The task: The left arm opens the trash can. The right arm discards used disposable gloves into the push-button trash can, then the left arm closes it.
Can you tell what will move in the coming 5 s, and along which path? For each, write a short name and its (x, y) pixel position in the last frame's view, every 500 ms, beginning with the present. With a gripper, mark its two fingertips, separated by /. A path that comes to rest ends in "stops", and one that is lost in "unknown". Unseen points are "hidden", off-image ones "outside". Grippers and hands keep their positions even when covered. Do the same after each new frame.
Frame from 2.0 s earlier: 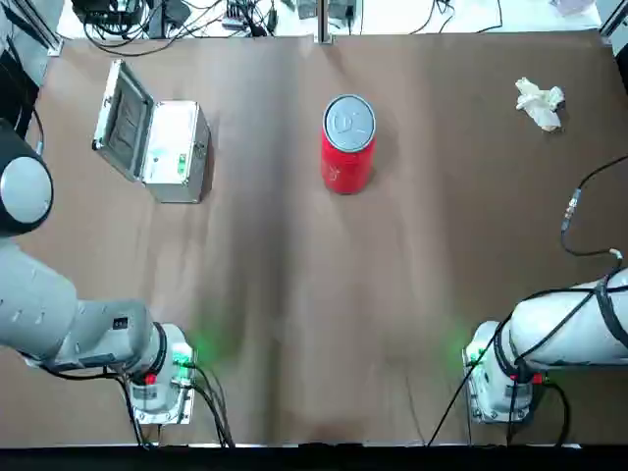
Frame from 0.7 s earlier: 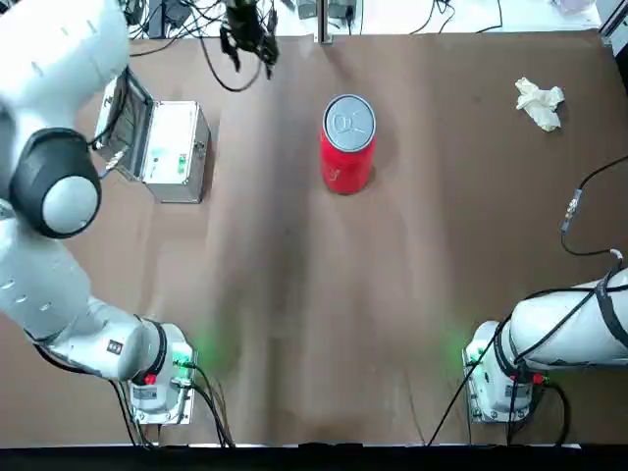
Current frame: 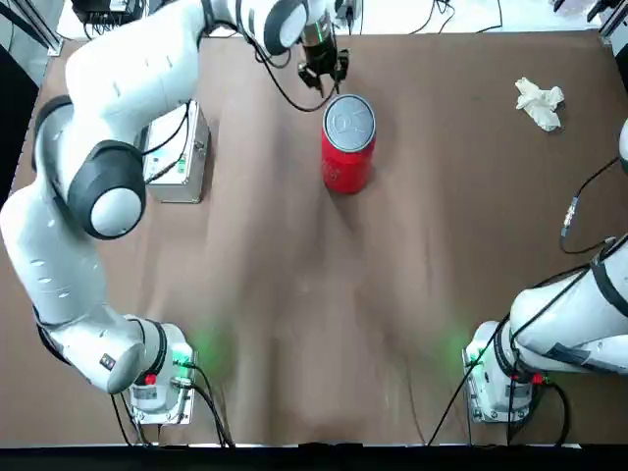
white disposable gloves: (540, 103) (540, 103) (540, 103) (540, 103) (540, 103) (540, 104) (542, 104) (544, 106) (544, 98) (540, 80) (479, 75)
left gripper: (322, 96)/(339, 93) (360, 107)/(365, 106) (362, 118)/(367, 117) (365, 121)/(370, 120) (364, 112)/(369, 111) (345, 74)/(350, 74) (276, 33)/(282, 33) (213, 21)/(220, 21) (194, 27)/(215, 28) (177, 34)/(209, 35) (177, 35)/(209, 36)
right gripper: (554, 11)/(588, 21) (556, 48)/(586, 58) (542, 81)/(568, 90) (533, 95)/(556, 108) (529, 99)/(552, 110) (533, 99)/(546, 106) (539, 99)/(543, 102) (543, 100)/(547, 102) (549, 89)/(553, 91) (546, 67)/(550, 69) (485, 59)/(490, 61)

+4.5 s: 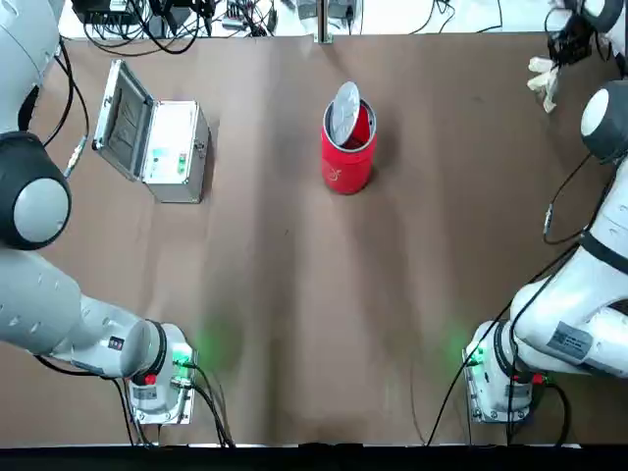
white disposable gloves: (544, 80) (483, 75) (423, 70) (386, 81) (369, 92) (362, 106) (361, 119) (360, 128) hidden hidden hidden
left gripper: (177, 34)/(209, 35) (177, 35)/(209, 36) (177, 36)/(210, 37) (177, 36)/(210, 37) (177, 36)/(210, 37) (177, 36)/(210, 37) (177, 36)/(210, 37) (177, 36)/(210, 37) (177, 36)/(210, 37) (179, 38)/(212, 39) (218, 59)/(240, 58)
right gripper: (551, 68)/(554, 70) (489, 59)/(494, 61) (428, 51)/(433, 53) (390, 63)/(395, 65) (374, 76)/(379, 78) (365, 95)/(370, 97) (361, 106)/(366, 108) (358, 112)/(364, 114) (356, 105)/(368, 112) (357, 93)/(377, 107) (416, 45)/(437, 64)

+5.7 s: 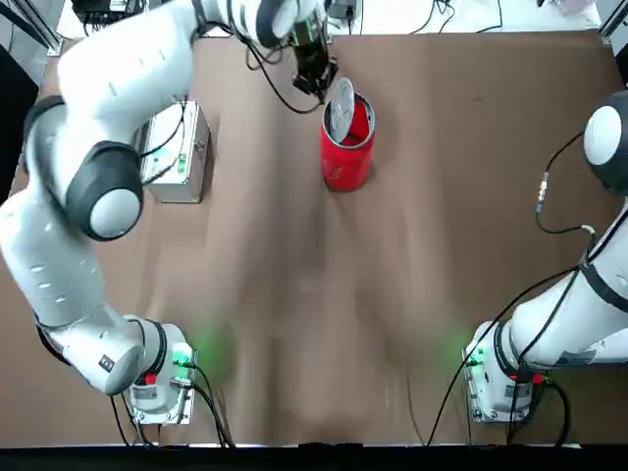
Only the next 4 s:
left gripper: (320, 103)/(325, 102) (348, 103)/(353, 102) (363, 128)/(368, 127) (364, 128)/(369, 127) (353, 106)/(358, 105) (289, 76)/(294, 75) (205, 43)/(211, 43) outside outside

